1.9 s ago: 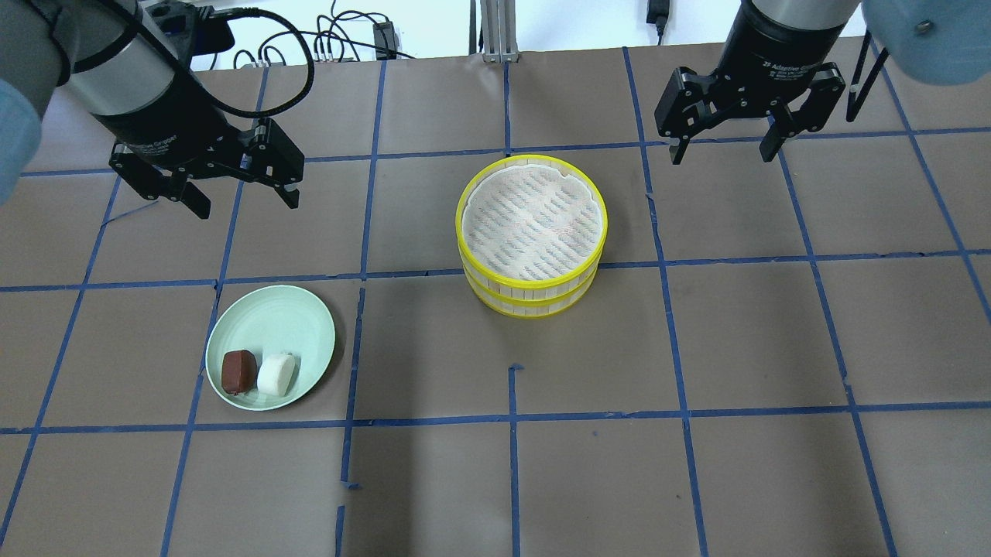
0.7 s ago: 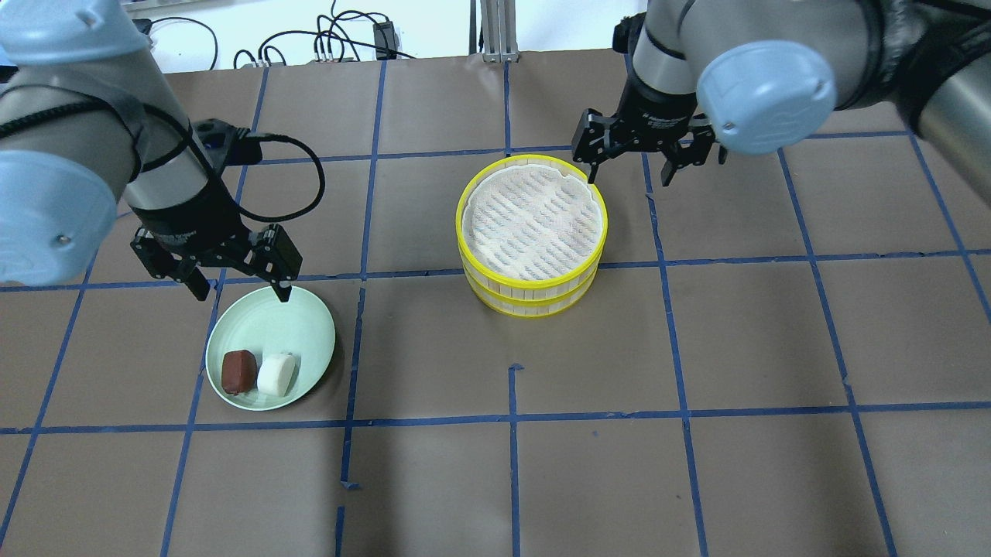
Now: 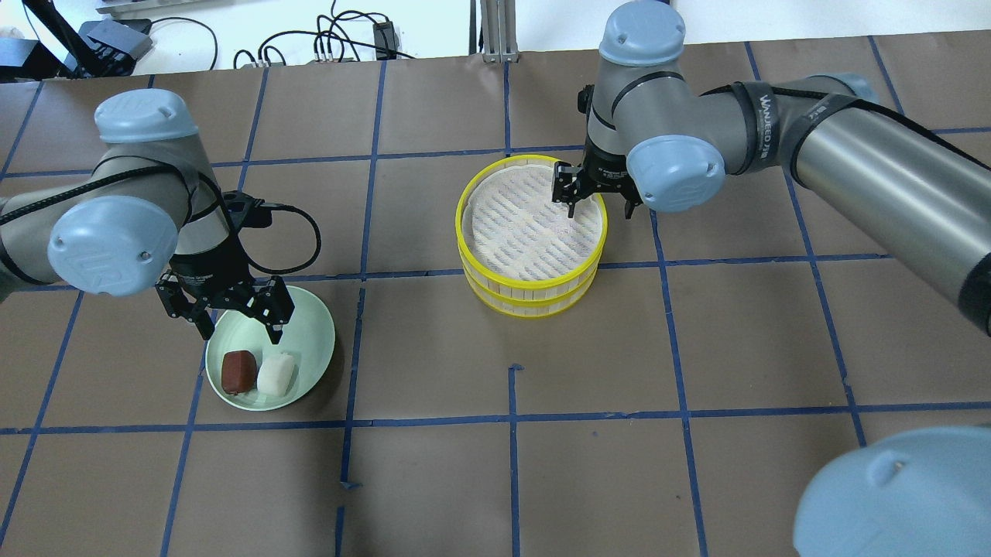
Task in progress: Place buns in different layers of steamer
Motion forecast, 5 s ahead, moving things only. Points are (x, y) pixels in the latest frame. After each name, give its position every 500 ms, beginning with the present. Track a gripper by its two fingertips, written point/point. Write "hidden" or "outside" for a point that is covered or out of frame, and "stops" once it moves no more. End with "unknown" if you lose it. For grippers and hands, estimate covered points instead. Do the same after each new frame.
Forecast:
yellow-rimmed steamer tier with white liner: (531, 227) (531, 226) (529, 219) (539, 208) (629, 195) (667, 206) (669, 209) (664, 208) (603, 201) (535, 200) (534, 209)
white bun: (276, 373) (275, 373) (273, 373) (277, 371) (318, 284) (439, 234) (497, 223) (536, 224) hidden hidden hidden
robot's left gripper: (214, 337)/(276, 340) (237, 361)/(288, 364) (252, 377)/(295, 379) (268, 369)/(291, 370) (308, 275)/(314, 275) (435, 232)/(441, 231) (506, 231)/(515, 229) (463, 216)/(517, 206) (309, 236)/(370, 242) (199, 314)/(257, 322) (203, 363)/(256, 368)
robot's right gripper: (573, 211)/(627, 212) (584, 218)/(610, 219) (599, 224)/(605, 224) (613, 213)/(618, 213) (707, 194)/(713, 195) (736, 205)/(742, 205) (738, 208)/(743, 209) (735, 207)/(741, 207) (677, 208)/(683, 209) (606, 213)/(612, 215) (604, 223)/(609, 224)

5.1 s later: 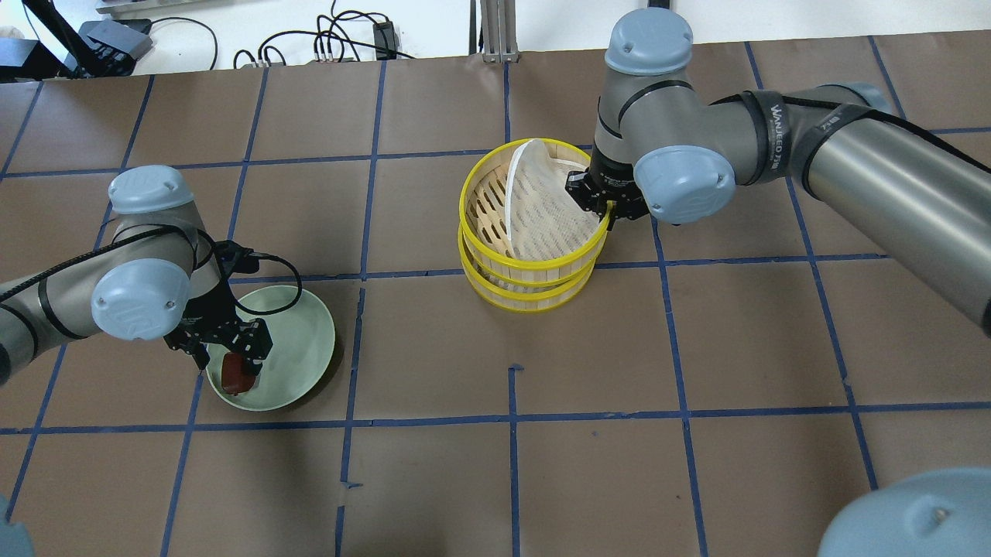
brown bun: (237, 371) (233, 371) (255, 333) (290, 274) (324, 216) (412, 199) (504, 199) (527, 198) (510, 199) (500, 192) (482, 191)
robot's left gripper: (206, 365)/(258, 371) (220, 372)/(256, 375) (242, 327)/(251, 328) (280, 258)/(285, 259) (319, 212)/(324, 212) (410, 188)/(415, 187) (500, 192)/(506, 190) (530, 191)/(536, 190) (509, 193)/(514, 192) (499, 182)/(504, 182) (480, 181)/(523, 181)
robot's right gripper: (604, 223)/(610, 224) (601, 224)/(607, 225) (596, 227)/(602, 228) (598, 231)/(603, 232) (592, 236)/(619, 241) (627, 190)/(692, 199) (692, 160)/(769, 166) (691, 163)/(769, 169) (695, 169)/(779, 175) (694, 165)/(781, 170) (691, 173)/(777, 179)

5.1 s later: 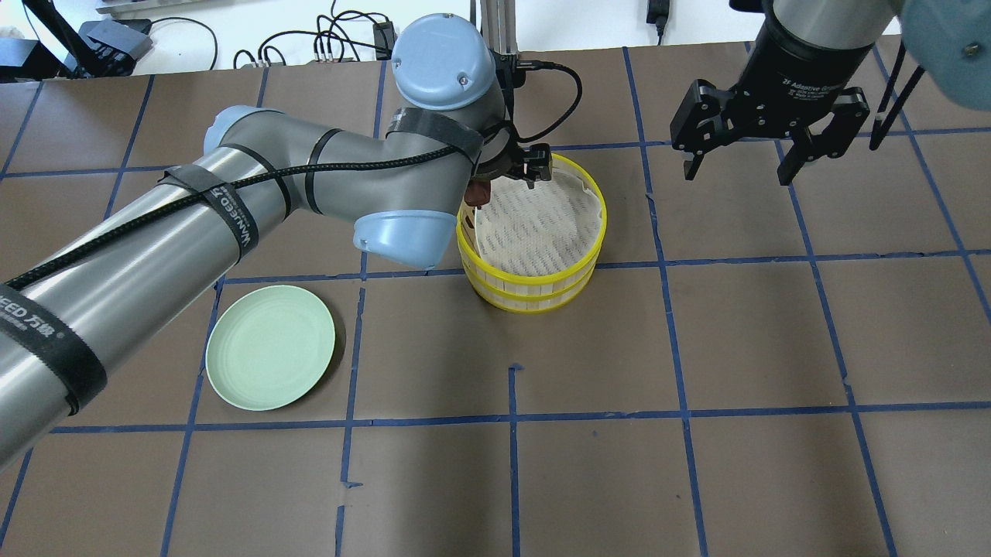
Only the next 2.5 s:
robot's left gripper: (476, 181)/(526, 181) (478, 183)/(540, 178) (488, 189)/(551, 182) (452, 177)/(515, 176) (285, 196)/(358, 197) (210, 238)/(292, 238)
robot's right gripper: (691, 174)/(777, 179) (689, 176)/(775, 181) (689, 176)/(774, 181) (688, 176)/(774, 181) (691, 175)/(776, 179) (708, 166)/(798, 166)

